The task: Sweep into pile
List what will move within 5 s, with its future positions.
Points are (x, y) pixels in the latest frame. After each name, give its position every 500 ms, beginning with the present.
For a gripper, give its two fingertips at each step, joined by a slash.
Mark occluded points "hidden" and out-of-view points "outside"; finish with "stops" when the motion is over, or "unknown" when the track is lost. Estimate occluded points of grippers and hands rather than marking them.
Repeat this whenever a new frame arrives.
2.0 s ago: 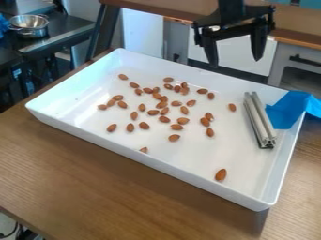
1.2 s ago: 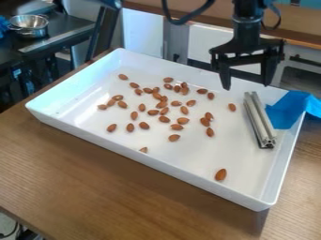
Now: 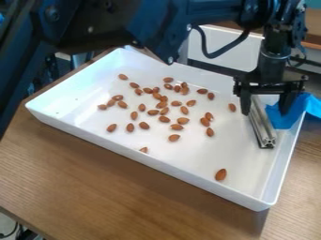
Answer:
silver aluminium bar: (259, 120) (257, 120) (230, 116) (184, 112) (137, 109) (86, 108) (122, 113) (198, 128) (273, 144) (263, 162) (238, 160)
brown almonds: (164, 109) (164, 109) (162, 109) (153, 109) (140, 110) (106, 109) (105, 111) stops
black robot gripper: (246, 115)/(283, 115) (242, 126)/(270, 126) (221, 124)/(240, 122) (175, 119)/(194, 117) (129, 116)/(148, 113) (76, 115)/(97, 113) (113, 120)/(133, 119) (187, 136)/(209, 136) (261, 151)/(285, 153) (251, 168)/(274, 171) (227, 164)/(249, 168)

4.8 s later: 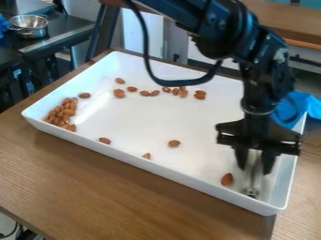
silver aluminium bar: (255, 165) (213, 153) (176, 148) (145, 142) (109, 130) (92, 119) (115, 96) (176, 101) (204, 105) (206, 108) (200, 108)
brown almonds: (105, 111) (104, 111) (102, 111) (100, 110) (97, 109) (95, 108) stops
black robot gripper: (242, 170)/(266, 174) (203, 156)/(224, 160) (168, 147)/(189, 153) (139, 138)/(159, 145) (104, 125)/(122, 132) (86, 115)/(105, 122) (110, 95)/(128, 100) (168, 102)/(188, 106) (196, 108)/(215, 112) (198, 112)/(217, 115) (192, 112)/(210, 114)

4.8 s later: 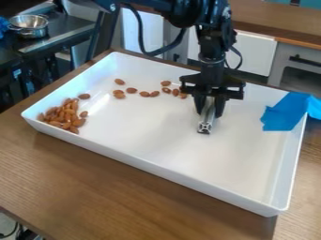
silver aluminium bar: (208, 110) (187, 105) (167, 100) (147, 94) (137, 94) (129, 98) (119, 105) (124, 94) (154, 92) (163, 98) (169, 97)
brown almonds: (95, 108) (92, 108) (90, 108) (88, 107) (85, 108) (81, 110) (76, 112) stops
black robot gripper: (200, 114)/(218, 117) (179, 109)/(197, 110) (159, 105)/(176, 103) (139, 100)/(156, 96) (129, 100)/(144, 94) (120, 105)/(134, 97) (110, 112)/(125, 103) (115, 101)/(133, 95) (147, 96)/(165, 96) (155, 100)/(173, 102) (161, 99)/(179, 101)

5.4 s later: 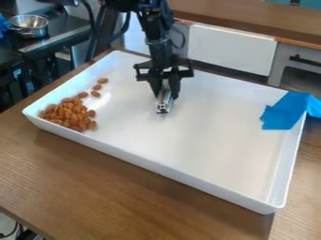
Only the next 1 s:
silver aluminium bar: (165, 95) (150, 92) (149, 89)
black robot gripper: (157, 98)/(175, 99) (143, 95)/(160, 95) (142, 95)/(157, 90)

